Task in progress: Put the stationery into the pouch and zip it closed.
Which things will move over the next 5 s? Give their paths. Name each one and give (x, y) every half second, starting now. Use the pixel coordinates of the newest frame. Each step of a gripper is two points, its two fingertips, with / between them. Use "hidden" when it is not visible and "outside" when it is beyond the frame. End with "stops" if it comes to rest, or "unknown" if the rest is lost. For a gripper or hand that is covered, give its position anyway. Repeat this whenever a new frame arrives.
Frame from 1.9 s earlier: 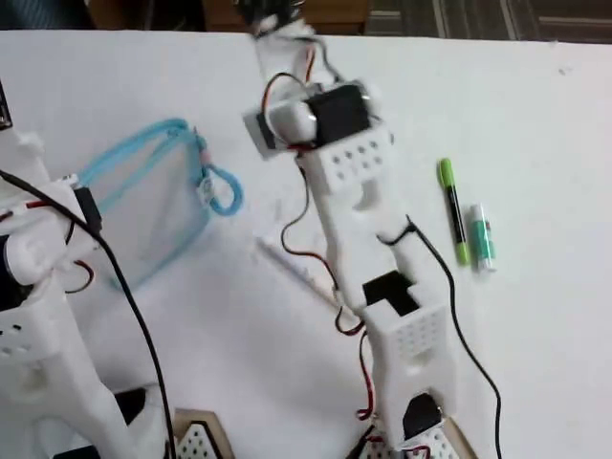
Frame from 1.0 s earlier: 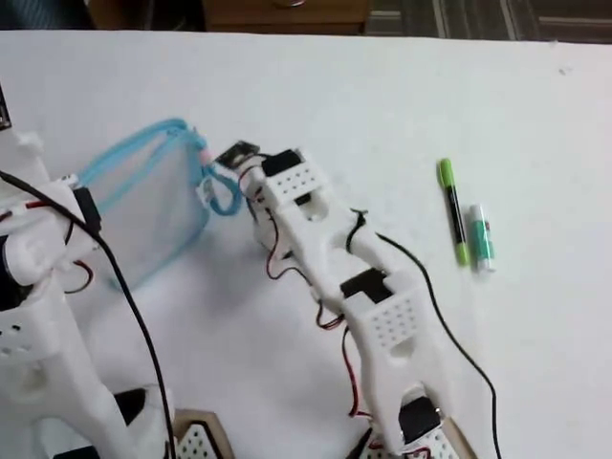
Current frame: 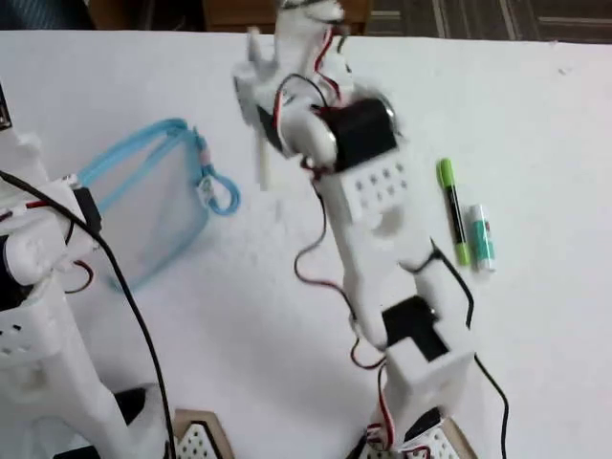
white pen: (258, 108) (152, 74) (144, 91) hidden hidden hidden hidden hidden hidden hidden hidden
green and black marker: (454, 211) (454, 211) (454, 211) (454, 211) (454, 211) (448, 214) (442, 217) (429, 205) (403, 207) (361, 256) (284, 225)
right gripper: (251, 78)/(264, 76) (148, 19)/(171, 23) (133, 55)/(165, 57) (152, 116)/(203, 116) (283, 98)/(328, 90) (337, 134)/(371, 128) (392, 170)/(415, 166) (415, 176)/(431, 173) (388, 171)/(403, 168) (343, 212)/(359, 208) (267, 175)/(289, 168)

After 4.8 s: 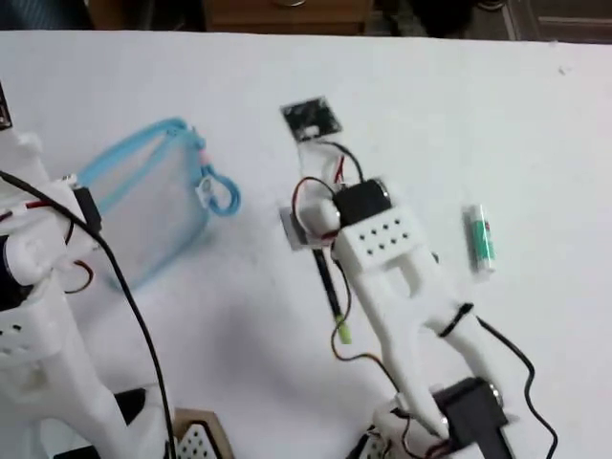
green and black marker: (327, 281) (220, 142) (149, 76) (139, 88) hidden hidden (145, 232) stops
green and white glue stick: (483, 238) (483, 238) (483, 238) (483, 238) (483, 238) (483, 238) (483, 238) (483, 238) (476, 231) (459, 212) (361, 175)
right gripper: (308, 234)/(323, 229) (205, 85)/(236, 76) (128, 14)/(159, 6) (118, 33)/(144, 28) (142, 47)/(193, 38) (256, 86)/(325, 77) (450, 193)/(496, 193) (473, 221)/(501, 223) (466, 219)/(486, 221) (448, 199)/(468, 201) (349, 152)/(375, 152)

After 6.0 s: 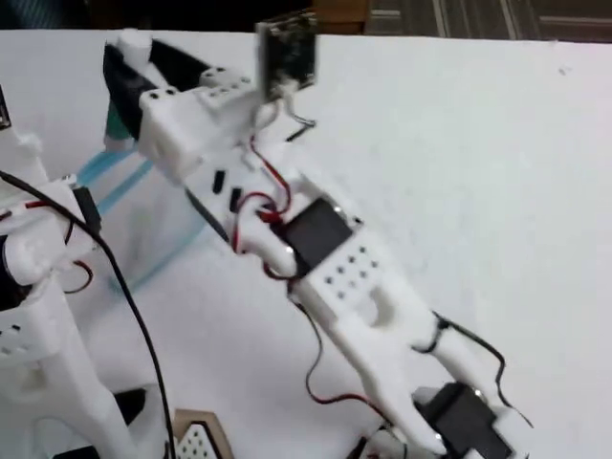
green and white glue stick: (125, 92) (132, 140) hidden hidden hidden hidden hidden hidden hidden hidden hidden
right gripper: (109, 44)/(151, 40) (123, 103)/(173, 93) (168, 105)/(235, 91) (219, 117)/(271, 106) (213, 160)/(247, 147) (212, 185)/(228, 174) (216, 174)/(226, 165) (209, 162)/(218, 155) (203, 141)/(212, 135) (237, 115)/(246, 108) (292, 90)/(303, 80)

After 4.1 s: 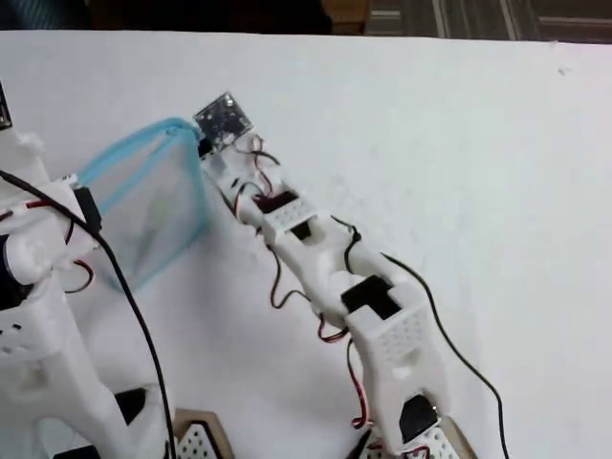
blue-trimmed mesh pouch: (143, 199) (143, 199) (147, 200) (168, 208) (203, 221) (226, 253) (242, 275) (226, 254) (210, 234) (217, 235) (230, 242)
green and black marker: (149, 232) (149, 232) (153, 233) (170, 234) hidden hidden hidden hidden (222, 271) stops
left gripper: (75, 182)/(81, 186) (75, 182)/(81, 186) (75, 181)/(81, 185) (80, 171)/(93, 173) (101, 148)/(144, 144) (110, 200)/(165, 201) (112, 243)/(179, 247) (91, 246)/(159, 245) (69, 250)/(139, 242) (70, 242)/(142, 239) (75, 232)/(150, 235)
right gripper: (202, 137)/(210, 131) (246, 109)/(255, 102) (300, 87)/(312, 77) (323, 79)/(337, 64) (265, 88)/(281, 70) (227, 88)/(241, 70) (195, 86)/(208, 68) (192, 74)/(205, 56) (188, 62)/(201, 44) (228, 72)/(240, 54) (278, 87)/(289, 70)

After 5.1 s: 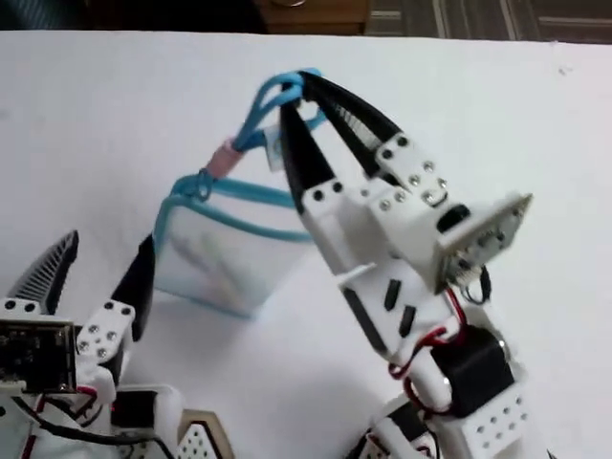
blue-trimmed mesh pouch: (232, 243) (239, 234) (258, 258) (282, 330) (296, 309) (303, 295) (300, 291) (298, 287) (292, 286) stops
white pen: (212, 268) (218, 262) hidden hidden hidden (308, 323) hidden hidden (300, 308) stops
green and black marker: (224, 269) (232, 258) (237, 279) hidden hidden (298, 324) hidden hidden hidden hidden hidden
green and white glue stick: hidden (245, 271) hidden hidden hidden (275, 317) hidden hidden hidden hidden hidden
left gripper: (76, 230)/(152, 234) (102, 230)/(172, 246) (109, 216)/(181, 231) (109, 263)/(180, 289) (115, 267)/(183, 293) (124, 241)/(190, 263) (139, 170)/(201, 181) (153, 98)/(212, 100) (109, 139)/(177, 146) (146, 220)/(214, 239) (221, 233)/(280, 257)
right gripper: (288, 90)/(299, 73) (334, 118)/(348, 105) (363, 170)/(379, 155) (399, 186)/(416, 169) (374, 163)/(391, 147) (348, 134)/(365, 117) (320, 95)/(337, 78) (293, 57)/(309, 39) (284, 41)/(300, 24) stops

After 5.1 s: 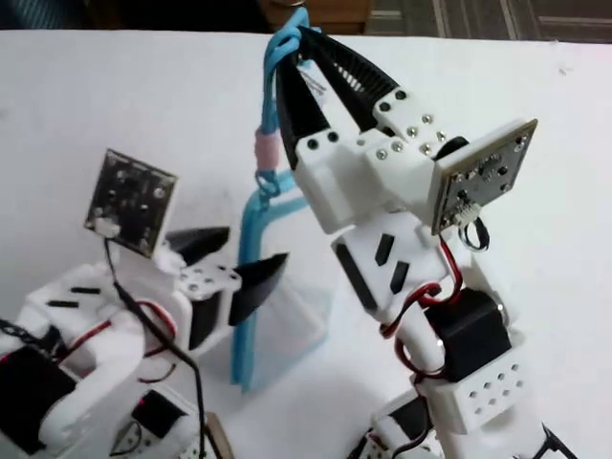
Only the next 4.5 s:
blue-trimmed mesh pouch: (287, 284) (283, 279) (283, 283) (283, 257) (286, 233) (292, 214) (298, 194) (303, 186) stops
white pen: (298, 306) (296, 304) (296, 304) hidden hidden hidden (299, 194) stops
left gripper: (230, 229)/(289, 253) (258, 216)/(275, 220) (261, 229)/(269, 232) (247, 249)/(255, 253) (224, 252)/(233, 256) (186, 229)/(200, 231) (149, 205)/(166, 207) (145, 208)/(159, 205) (138, 238)/(153, 238) (146, 278)/(161, 280)
right gripper: (283, 44)/(298, 27) (284, 44)/(299, 27) (289, 42)/(305, 26) (362, 24)/(377, 13) (398, 29)/(413, 21) (376, 67)/(395, 59) (355, 105)/(376, 98) (362, 171)/(398, 156) (381, 246)/(422, 228) (386, 280)/(428, 267)

